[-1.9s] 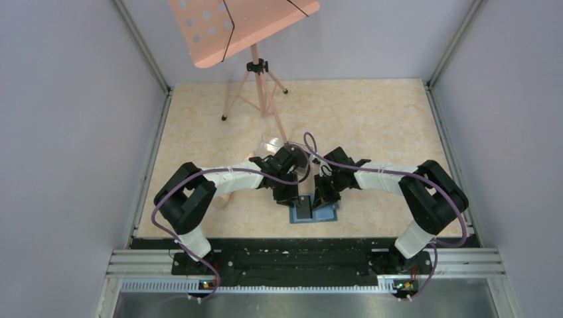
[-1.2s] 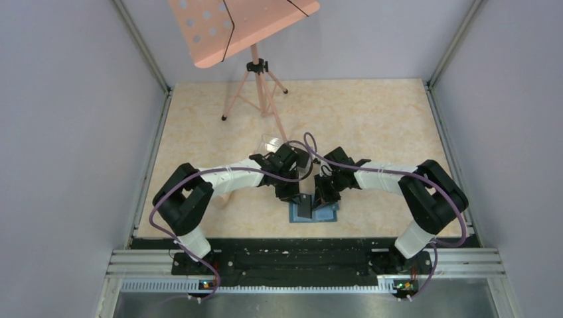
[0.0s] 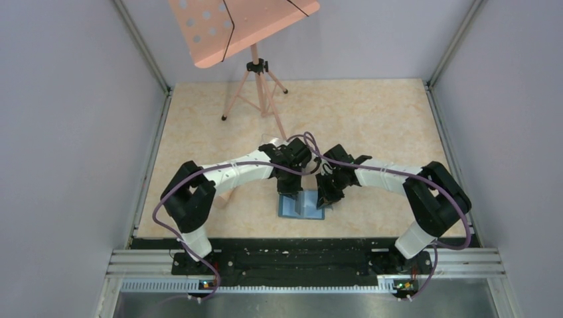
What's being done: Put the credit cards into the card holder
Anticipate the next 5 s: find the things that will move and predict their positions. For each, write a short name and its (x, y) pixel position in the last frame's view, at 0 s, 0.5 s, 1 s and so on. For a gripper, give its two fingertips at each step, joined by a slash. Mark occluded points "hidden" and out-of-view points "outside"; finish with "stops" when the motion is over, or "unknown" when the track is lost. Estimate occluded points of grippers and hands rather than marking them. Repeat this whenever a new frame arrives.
clear plastic card box: (285, 155) (285, 155) (285, 155) (285, 155) (285, 155) (285, 155) (285, 155) (284, 155) (285, 160) (286, 169) (286, 172)
black credit card: hidden hidden hidden hidden (296, 157) (296, 158) (296, 158) (296, 159) (299, 162) (302, 168) (303, 170)
pink music stand: (252, 51) (252, 51) (252, 51) (252, 51) (252, 51) (254, 52) (260, 53) (265, 54) stops
robot's left gripper: (296, 198)/(296, 198) (307, 199)/(315, 198) (311, 204)/(320, 203) (299, 168)/(307, 163) (278, 150)/(288, 147) (277, 153)/(287, 150) (289, 154)/(298, 151) (290, 154)/(299, 152) (287, 160)/(298, 159) (285, 169)/(297, 167) (297, 173)/(307, 171)
robot's right gripper: (318, 207)/(319, 207) (318, 207)/(319, 207) (327, 205)/(328, 205) (319, 181)/(326, 182) (309, 166)/(318, 167) (308, 158)/(313, 158) (311, 163)/(317, 164) (305, 162)/(315, 164) (306, 163)/(308, 163) (311, 171)/(314, 171) (309, 179)/(312, 180)

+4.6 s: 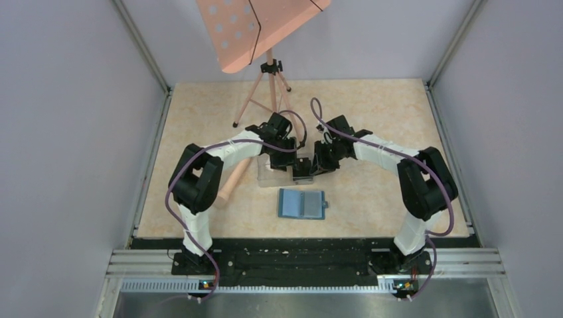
robot's left gripper: (286, 170)/(297, 168) (298, 174)/(308, 172) (296, 174)/(307, 172) (299, 174)/(303, 174) (296, 178)/(301, 178) (298, 177)/(302, 177) (294, 176)/(304, 175) (299, 177)/(299, 177) stops

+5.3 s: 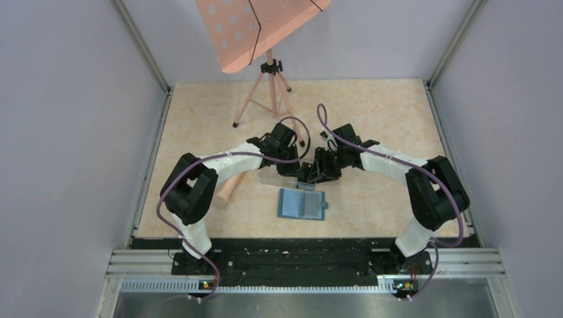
black credit card: (306, 171) (306, 170) (307, 169) (307, 150) (311, 155) (311, 156) (315, 158) (317, 159) (316, 173) (315, 197) (314, 195)
robot's left gripper: (301, 176)/(303, 175) (308, 171)/(309, 171) (308, 173)/(308, 173) (306, 152)/(306, 152) (309, 159)/(309, 159) (309, 160)/(309, 160) (311, 161)/(311, 161) (314, 162)/(314, 162) (293, 183)/(301, 180) (272, 210)/(282, 207) (279, 210)/(285, 208)
robot's right gripper: (308, 181)/(315, 181) (308, 180)/(315, 181) (308, 177)/(317, 178) (317, 157)/(327, 159) (316, 160)/(317, 161) (317, 162)/(319, 164) (319, 160)/(318, 161) (318, 161)/(318, 161) (318, 174)/(318, 174) (317, 202)/(317, 202) (313, 190)/(313, 190)

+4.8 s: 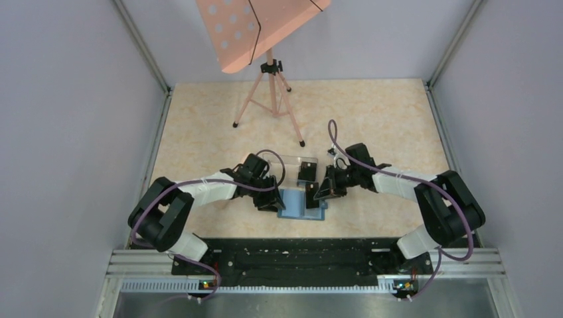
blue card holder: (302, 204) (309, 202) (314, 201) (317, 202) (318, 202) (319, 202) stops
black credit card: (312, 196) (317, 194) (321, 192) (318, 193) (323, 192) (320, 199) (320, 201) (319, 203) (316, 202) stops
black credit card: (307, 171) (306, 165) (304, 160) stops
robot's left gripper: (277, 210)/(284, 208) (285, 209)/(288, 208) (291, 208)/(291, 208) (294, 208)/(294, 208) (294, 208)/(294, 208) (296, 208)/(296, 208) (297, 208)/(297, 208) stops
robot's right gripper: (314, 198)/(314, 198) (319, 185)/(319, 185) (323, 195)/(323, 195) (320, 195)/(320, 195) (325, 194)/(325, 194) (323, 201)/(323, 201) (323, 204)/(323, 204) (321, 205)/(322, 205) (316, 204)/(320, 206) (314, 201)/(325, 203) (314, 204)/(317, 204)

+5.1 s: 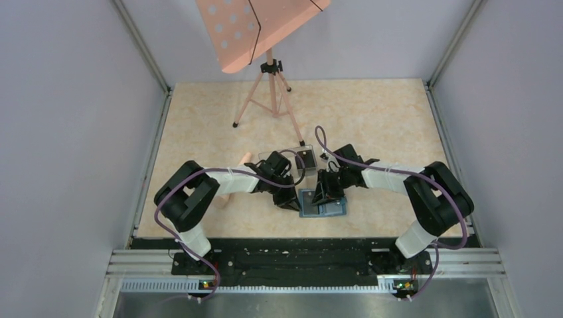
clear plastic card box: (289, 164) (289, 164) (289, 165) (284, 168) (281, 170) stops
robot's left gripper: (299, 209)/(301, 209) (290, 196)/(300, 194) (288, 174)/(295, 170) (286, 177)/(291, 175) (286, 173)/(292, 170) (290, 171)/(291, 170) (291, 170)/(291, 170) (291, 170)/(291, 170) (291, 169)/(291, 169) (292, 167)/(294, 166) (285, 171)/(294, 171)
robot's right gripper: (312, 203)/(317, 204) (311, 184)/(325, 185) (311, 159)/(319, 160) (305, 167)/(307, 167) (302, 175)/(310, 175) stops

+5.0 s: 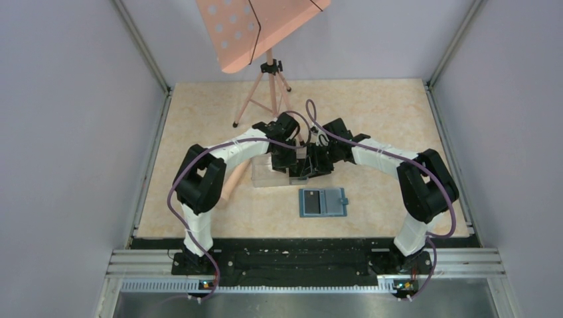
robot's left gripper: (285, 171)/(294, 171) (292, 171)/(292, 171) (292, 171)/(292, 171) (295, 166)/(295, 166) (294, 168)/(296, 168) (300, 164)/(302, 163) (300, 168)/(303, 167) (302, 167)/(302, 167) (291, 160)/(291, 160) (287, 170)/(287, 170) (294, 178)/(294, 178)
robot's right gripper: (301, 177)/(308, 177) (301, 177)/(308, 177) (301, 177)/(308, 177) (301, 177)/(308, 177) (302, 177)/(308, 177) (302, 178)/(309, 178) (302, 178)/(309, 178) (302, 177)/(309, 177) (305, 168)/(318, 169) (297, 173)/(309, 175) (294, 172)/(307, 174)

